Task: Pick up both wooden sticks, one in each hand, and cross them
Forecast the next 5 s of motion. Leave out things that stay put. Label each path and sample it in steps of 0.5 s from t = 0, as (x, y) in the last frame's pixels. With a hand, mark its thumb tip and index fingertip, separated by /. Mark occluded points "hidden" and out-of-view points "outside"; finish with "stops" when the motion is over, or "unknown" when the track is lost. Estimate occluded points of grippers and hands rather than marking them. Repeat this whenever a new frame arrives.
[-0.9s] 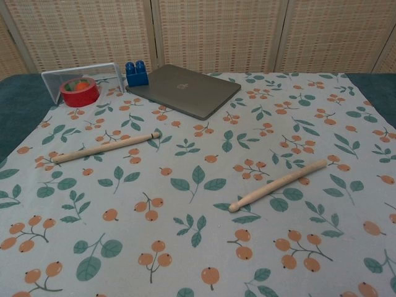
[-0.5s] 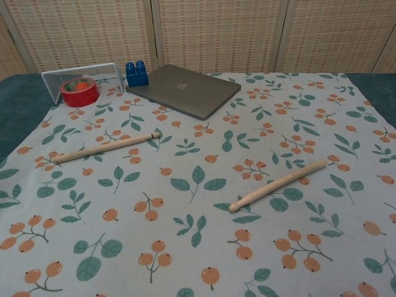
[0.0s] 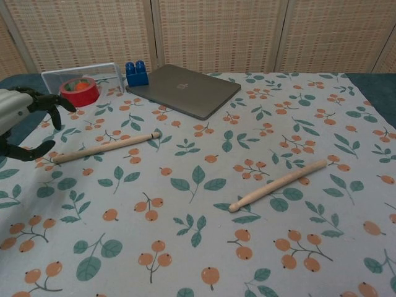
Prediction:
wooden drumstick with black ring: (106, 147) (106, 147) (106, 147) (106, 147) (102, 145) (98, 133) (88, 127) (75, 130) (72, 132) (71, 134) (70, 135)
plain wooden drumstick: (278, 184) (278, 184) (278, 184) (278, 184) (278, 184) (278, 184) (278, 184) (278, 184) (280, 184) (287, 193) (290, 196)
left robot hand: (54, 143)/(75, 111) (84, 149)/(101, 122) (87, 155)/(101, 132) (82, 158)/(93, 144) (80, 158)/(86, 146) (72, 151)/(78, 138) (58, 148)/(65, 133) (45, 152)/(52, 136) (43, 152)/(50, 137) (42, 154)/(49, 139) (41, 155)/(48, 140)
right robot hand: outside outside outside outside outside outside outside (336, 183)/(306, 158) (315, 186)/(296, 170) (313, 188)/(304, 179) (316, 187)/(308, 180)

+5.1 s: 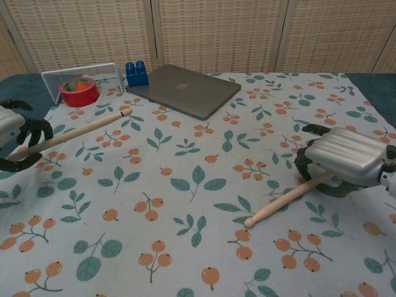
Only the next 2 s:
wooden drumstick with black ring: (69, 135) (66, 134) (53, 123) (86, 113) (142, 105)
plain wooden drumstick: (291, 196) (293, 189) (298, 170) (249, 123) (186, 118)
left robot hand: (41, 155)/(48, 140) (39, 154)/(46, 139) (26, 145)/(32, 129) (58, 142)/(63, 126) (107, 137)/(114, 119)
right robot hand: (317, 187)/(309, 180) (322, 185)/(314, 176) (324, 174)/(317, 162) (278, 144)/(275, 129) (223, 144)/(221, 130)

